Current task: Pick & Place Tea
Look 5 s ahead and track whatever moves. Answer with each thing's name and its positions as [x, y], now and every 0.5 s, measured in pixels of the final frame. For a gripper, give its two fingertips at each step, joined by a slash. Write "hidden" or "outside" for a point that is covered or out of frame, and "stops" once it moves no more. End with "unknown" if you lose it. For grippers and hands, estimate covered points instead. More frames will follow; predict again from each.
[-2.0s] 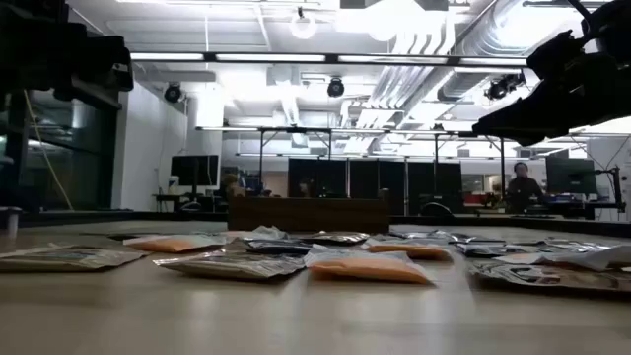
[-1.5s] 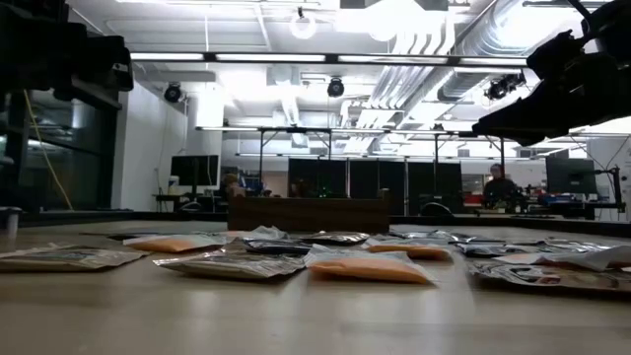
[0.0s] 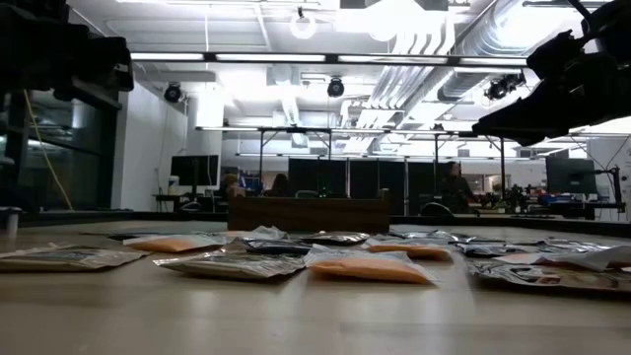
black foil tea packet: [158, 236] [158, 236] [158, 236] [158, 236] [158, 236] [158, 236] [158, 236] [158, 236] [165, 236] [171, 235] [158, 230]
orange and white tea packet: [175, 243] [175, 243] [175, 243] [175, 243] [175, 243] [175, 243] [175, 243] [175, 243] [187, 243] [196, 244] [195, 244]
robot's left gripper: [122, 52]/[87, 40] [134, 17]/outside [172, 58]/[158, 39] [151, 62]/[130, 26] [156, 152]/[139, 129] [178, 198]/[158, 193] [183, 227]/[163, 227] [191, 231]/[171, 234] [191, 247]/[171, 250] [178, 258]/[173, 258] [165, 252]/[165, 252]

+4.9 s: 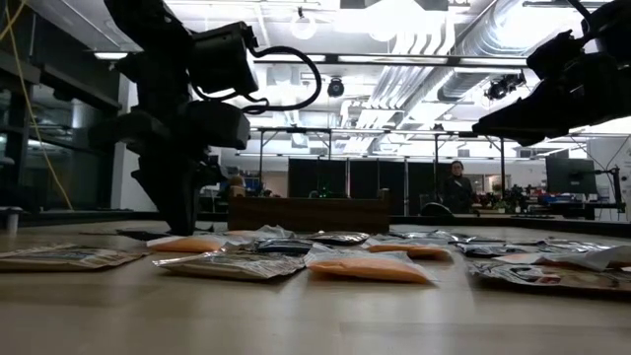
black foil tea packet: [166, 234] [136, 221] [172, 192] [209, 164] [242, 149] [251, 151] [261, 169] [258, 179] [255, 190] [256, 197] [260, 198]
robot's left gripper: [165, 256]/[165, 256] [152, 227]/[152, 227] [197, 166]/[197, 166] [228, 137]/[228, 137] [248, 140]/[248, 140] [255, 144]/[255, 144] [264, 160]/[264, 160] [269, 172]/[269, 172] [267, 175]/[267, 175] [268, 187]/[268, 189] [262, 171]/[264, 183]

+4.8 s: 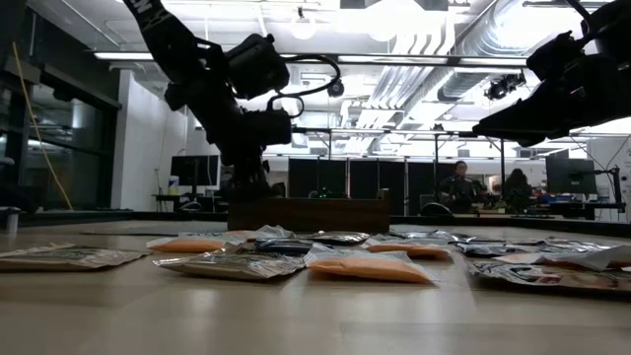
tan printed tea packet: [65, 258] [65, 258] [65, 258] [65, 258] [65, 258] [65, 258] [65, 258] [88, 255] [111, 251] [104, 241] [54, 201]
orange and white tea packet: [194, 244] [194, 244] [194, 244] [194, 244] [194, 244] [194, 244] [194, 244] [197, 242] [200, 240] [195, 239] [165, 241]
robot's left gripper: [266, 182]/[268, 190] [257, 144]/[259, 156] [214, 140]/[212, 145] [174, 146]/[166, 135] [119, 173]/[107, 160] [89, 212]/[73, 199] [96, 243]/[80, 239] [96, 266]/[76, 272] [116, 285]/[111, 289] [67, 286]/[67, 286] [73, 188]/[73, 188]

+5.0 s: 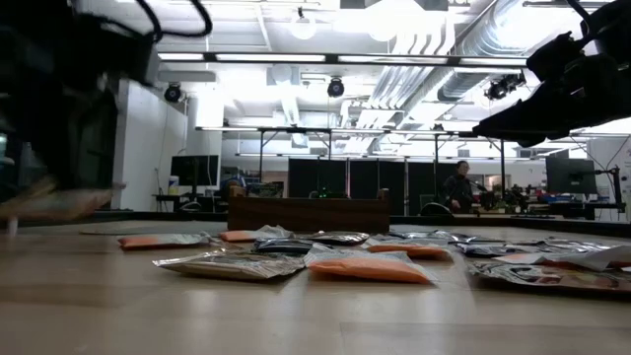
tan printed tea packet: [54, 201] [168, 151] [250, 126] [284, 140] [301, 157] [306, 176] [309, 185] [308, 195] [309, 205] hidden hidden
robot's left gripper: [73, 188]/[73, 188] [200, 119]/[200, 119] [243, 107]/[243, 107] [275, 130]/[275, 130] [300, 144]/[300, 144] [304, 155]/[304, 155] [304, 171]/[304, 171] [302, 185]/[302, 185] [304, 186]/[304, 190] [302, 173]/[302, 185] [311, 165]/[307, 169]

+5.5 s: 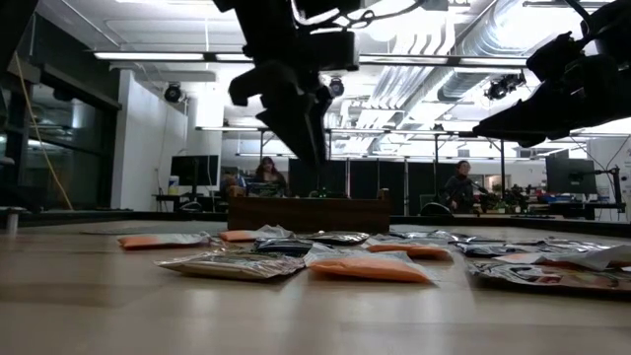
tan printed tea packet: [233, 264] [233, 264] [233, 264] [233, 264] [233, 264] [239, 263] [243, 261] [240, 255] [240, 245] [125, 266] [107, 271]
orange and white tea packet: [165, 241] [165, 241] [165, 241] [165, 241] [165, 241] [165, 241] [165, 241] [165, 241] [165, 241] [112, 238] [109, 238]
black foil tea packet: [286, 246] [286, 246] [286, 246] [286, 246] [286, 246] [287, 243] [288, 242] [288, 242] [283, 236] [192, 242] [189, 242]
robot's left gripper: [323, 167]/[315, 170] [275, 191]/[260, 186] [240, 202]/[214, 189] [228, 228]/[202, 224] [251, 223]/[231, 221] [249, 238]/[230, 238] [249, 258]/[232, 260] [244, 275]/[232, 278] [226, 293]/[226, 293] [216, 221]/[216, 221] [166, 190]/[166, 190]

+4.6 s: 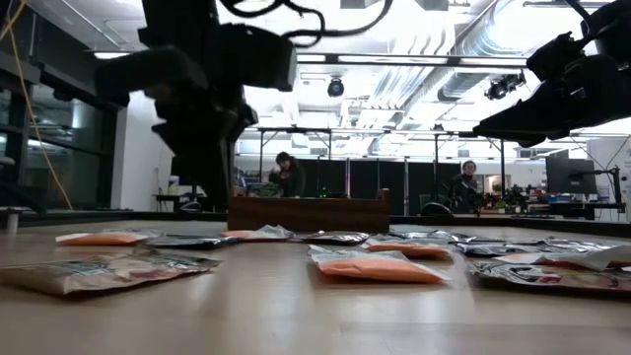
tan printed tea packet: [107, 271] [107, 271] [107, 271] [107, 271] [107, 271] [122, 271] [141, 271] [180, 265] [187, 256] [187, 227] [230, 188]
robot's left gripper: [225, 209]/[225, 209] [165, 191]/[163, 190] [193, 207]/[136, 196] [181, 225]/[111, 222] [201, 233]/[141, 240] [194, 258]/[128, 269] [213, 286]/[159, 305] [181, 316]/[158, 327] [171, 321]/[170, 321] [199, 224]/[199, 224] [242, 147]/[242, 147]

